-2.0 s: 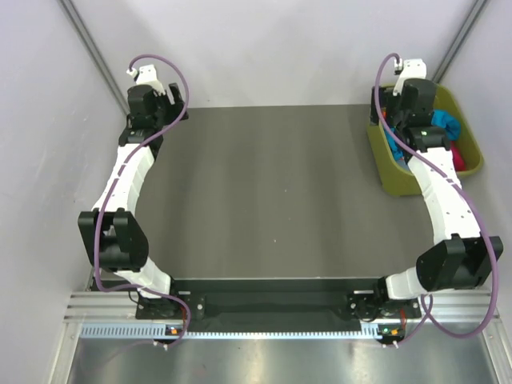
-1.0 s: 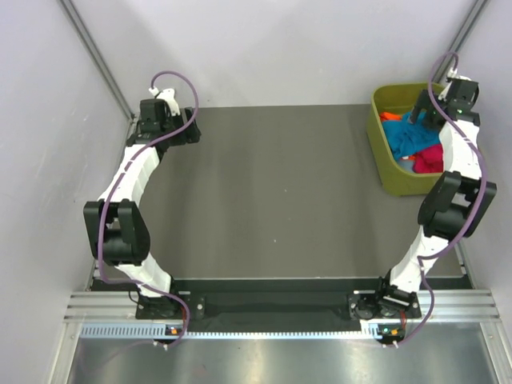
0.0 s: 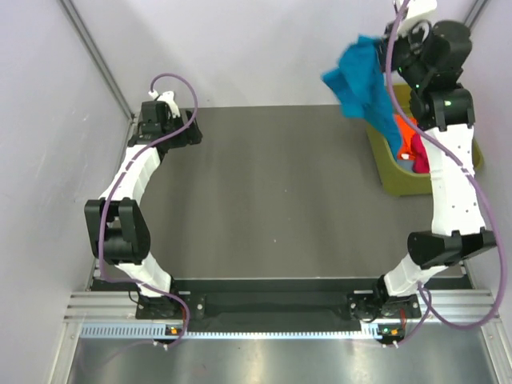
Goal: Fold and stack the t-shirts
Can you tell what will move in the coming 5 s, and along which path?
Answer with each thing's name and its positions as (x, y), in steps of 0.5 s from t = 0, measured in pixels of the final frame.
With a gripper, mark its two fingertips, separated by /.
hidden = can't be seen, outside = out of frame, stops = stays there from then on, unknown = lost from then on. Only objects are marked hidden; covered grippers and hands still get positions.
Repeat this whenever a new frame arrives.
teal t-shirt: (366, 90) (317, 99) (274, 172) (286, 173) (295, 174) (295, 174) (280, 162) (230, 134) (238, 151) (262, 175) (262, 175)
robot's left gripper: (179, 140)/(202, 136) (179, 139)/(203, 133) (167, 135)/(191, 130) (206, 180)/(227, 178) (231, 182)/(243, 177) (244, 180)/(252, 176) (241, 155)/(241, 155) (215, 67)/(215, 67) (280, 133)/(286, 135) (241, 133)/(260, 138) (206, 154)/(224, 154)
robot's right gripper: (379, 41)/(379, 41) (340, 7)/(340, 7) (284, 107)/(284, 107) (326, 99)/(327, 99) (322, 120)/(344, 115) (323, 119)/(346, 113) (323, 118)/(345, 113) (322, 119)/(344, 113) (331, 125)/(355, 119) (328, 137)/(349, 134) (313, 144)/(330, 147)

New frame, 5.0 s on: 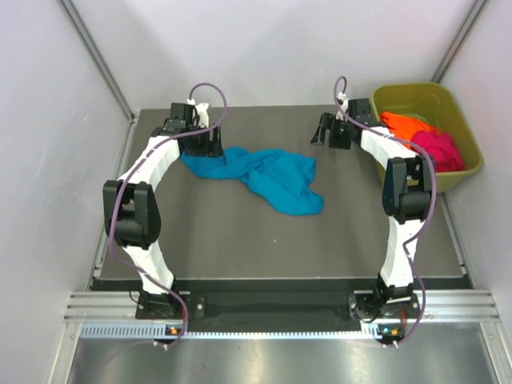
teal t-shirt: (262, 175) (262, 175) (262, 174) (272, 164) (261, 175) (256, 180) (256, 180) (256, 180) (256, 178) (261, 169) (267, 161)
robot's left gripper: (205, 154)/(223, 154) (199, 148)/(218, 148) (197, 154)/(215, 153) (195, 155)/(212, 153) (188, 155)/(205, 152) (187, 158)/(204, 154) (184, 163)/(201, 158) (189, 163)/(205, 159) (200, 162)/(200, 162) (195, 171)/(195, 171) (185, 173)/(194, 171)
robot's right gripper: (313, 143)/(329, 146) (309, 164)/(319, 168) (301, 160)/(301, 160) (296, 135)/(296, 135) (283, 206)/(285, 201) (274, 210)/(277, 203) (267, 229)/(268, 223) (264, 230)/(265, 226) (263, 224)/(263, 224) (283, 136)/(283, 136) (303, 120)/(311, 112)

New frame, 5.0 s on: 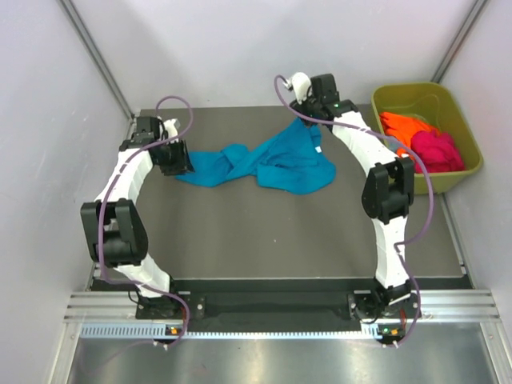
robot's left gripper: (185, 173)/(194, 171) (195, 148)/(205, 147) (203, 153)/(212, 152) (207, 154)/(216, 154) (208, 154)/(217, 154) (211, 151)/(220, 151) (215, 142)/(232, 142) (232, 148)/(232, 148) (203, 117)/(203, 117) (213, 146)/(225, 145) (220, 143)/(231, 141)
robot's right gripper: (303, 120)/(311, 112) (303, 158)/(310, 152) (319, 158)/(324, 156) (315, 159)/(320, 158) (313, 165)/(318, 164) (315, 163)/(315, 163) (314, 155)/(314, 155) (314, 149)/(314, 149) stops

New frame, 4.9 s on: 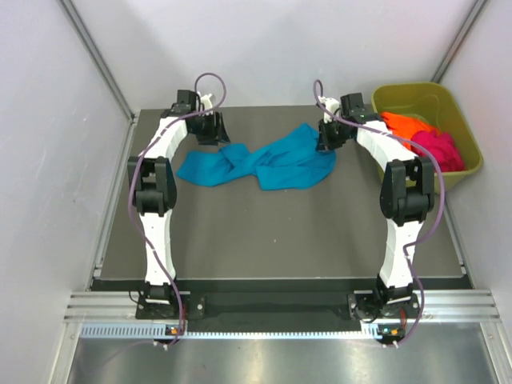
teal t-shirt: (267, 161) (267, 161) (267, 158) (267, 159) (273, 172) (275, 178) (275, 178) (275, 178) (280, 171) (281, 161) (280, 167)
robot's left gripper: (218, 144)/(230, 142) (228, 150)/(233, 149) (225, 137)/(225, 137) (215, 161)/(215, 161) (203, 149)/(215, 148) (228, 200)/(237, 205) (227, 215)/(236, 221) (233, 218)/(235, 219) (237, 193)/(237, 193) (229, 153)/(229, 153) (213, 161)/(213, 161)
robot's right gripper: (316, 150)/(316, 150) (314, 151)/(314, 151) (318, 148)/(318, 148) (322, 148)/(322, 148) (321, 139)/(321, 139) (319, 142)/(319, 142) (319, 141)/(319, 141) (319, 140)/(319, 140) (322, 140)/(322, 140) (333, 118)/(333, 118) (333, 124)/(333, 124)

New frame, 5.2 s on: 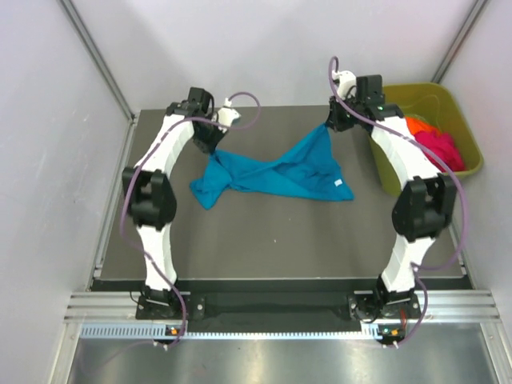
teal t-shirt: (280, 172) (280, 171) (280, 171) (280, 171) (280, 171) (280, 171) (278, 170) (278, 170) (278, 170) (279, 166) (279, 151)
robot's left gripper: (213, 154)/(213, 154) (212, 141)/(222, 147) (236, 154)/(246, 159) (230, 159)/(239, 165) (226, 163)/(236, 169) (229, 167)/(233, 169) (226, 160)/(226, 160) (223, 160)/(227, 162) (225, 164)/(227, 165) (225, 159)/(225, 159) (198, 119)/(198, 119)
robot's right gripper: (327, 124)/(327, 124) (322, 127)/(322, 127) (322, 126)/(322, 126) (324, 126)/(324, 126) (324, 126)/(324, 126) (324, 126)/(324, 126) (324, 126)/(324, 126) (324, 126)/(324, 126) (324, 126)/(324, 126) (327, 124)/(327, 124) (353, 90)/(353, 90)

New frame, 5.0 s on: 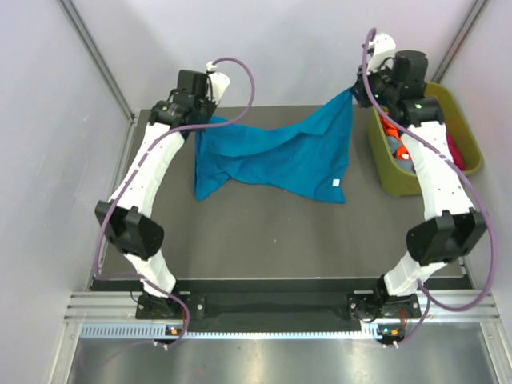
teal t-shirt: (279, 151) (287, 156) (293, 165) (286, 183) (282, 182) stops
robot's left gripper: (198, 119)/(198, 119) (181, 117)/(181, 117) (180, 124)/(180, 124) (198, 151)/(198, 151) (199, 141)/(207, 143) (198, 169)/(205, 168) (194, 180)/(200, 178) (195, 188)/(201, 186) (197, 187)/(201, 186) (201, 186)/(201, 186) (195, 163)/(195, 163)
robot's right gripper: (353, 90)/(353, 90) (374, 115)/(374, 115) (391, 79)/(391, 79) (329, 94)/(329, 94) (315, 107)/(315, 107) (314, 110)/(314, 110) (314, 111)/(314, 111) (314, 111)/(314, 111) (314, 111)/(314, 111) (314, 111)/(314, 111) (321, 104)/(321, 104)

